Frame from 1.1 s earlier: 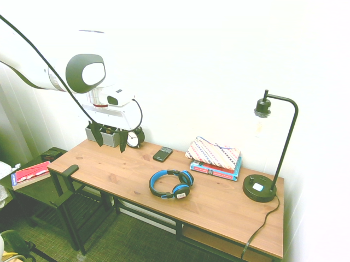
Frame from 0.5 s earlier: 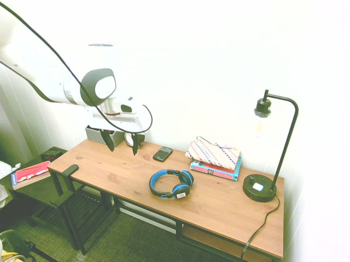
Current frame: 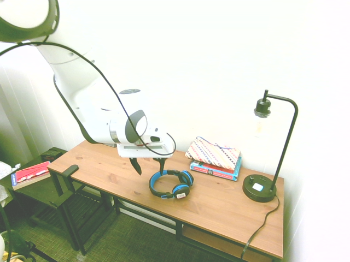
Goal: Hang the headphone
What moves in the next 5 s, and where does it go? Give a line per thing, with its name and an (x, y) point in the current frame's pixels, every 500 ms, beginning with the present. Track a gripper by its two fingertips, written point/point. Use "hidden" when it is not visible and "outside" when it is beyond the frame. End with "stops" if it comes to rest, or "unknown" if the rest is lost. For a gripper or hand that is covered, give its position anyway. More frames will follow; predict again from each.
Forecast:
blue and black headphones: (171, 184) (171, 184) (171, 184) (172, 184) (167, 180) (123, 166) (64, 168) (44, 193) (51, 206) (55, 206) (59, 208)
gripper: (162, 174)/(143, 174) (163, 178)/(145, 177) (161, 179)/(146, 177) (158, 180)/(149, 178) (154, 181)/(152, 180) (111, 147)/(111, 147) (40, 158)/(40, 158) (28, 183)/(28, 183) (37, 195)/(37, 195) (50, 193)/(50, 193) (55, 194)/(55, 194)

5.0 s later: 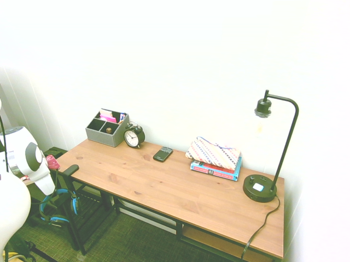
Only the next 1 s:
gripper: (55, 194)/(55, 194) (65, 190)/(64, 188) (68, 182)/(63, 176)

